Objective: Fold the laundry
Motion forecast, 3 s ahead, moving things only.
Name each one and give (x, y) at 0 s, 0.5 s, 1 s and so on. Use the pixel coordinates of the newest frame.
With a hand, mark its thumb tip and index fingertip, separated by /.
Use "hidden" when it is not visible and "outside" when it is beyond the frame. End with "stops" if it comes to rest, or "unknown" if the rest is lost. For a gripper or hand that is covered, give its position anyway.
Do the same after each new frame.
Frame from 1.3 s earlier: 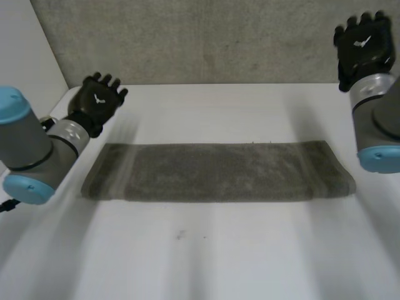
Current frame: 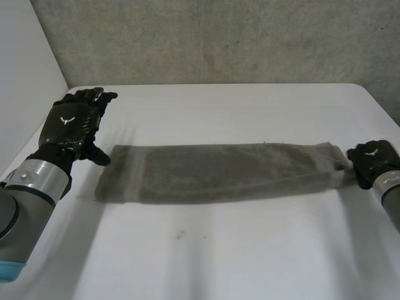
gray towel: (224, 173) (266, 179) (236, 182) (236, 182) (225, 184) (216, 186) (217, 188)
left robot hand: (108, 162)/(116, 95) (110, 164)/(118, 97) (114, 166)/(123, 100) (142, 186)/(157, 120) (141, 182)/(156, 115) (148, 184)/(162, 119) (187, 210)/(194, 155)
right robot hand: (363, 186)/(350, 156) (323, 135)/(302, 97) (204, 206)/(177, 169) (307, 216)/(295, 187) (245, 215)/(224, 176) (202, 212)/(175, 166) (235, 209)/(218, 162)

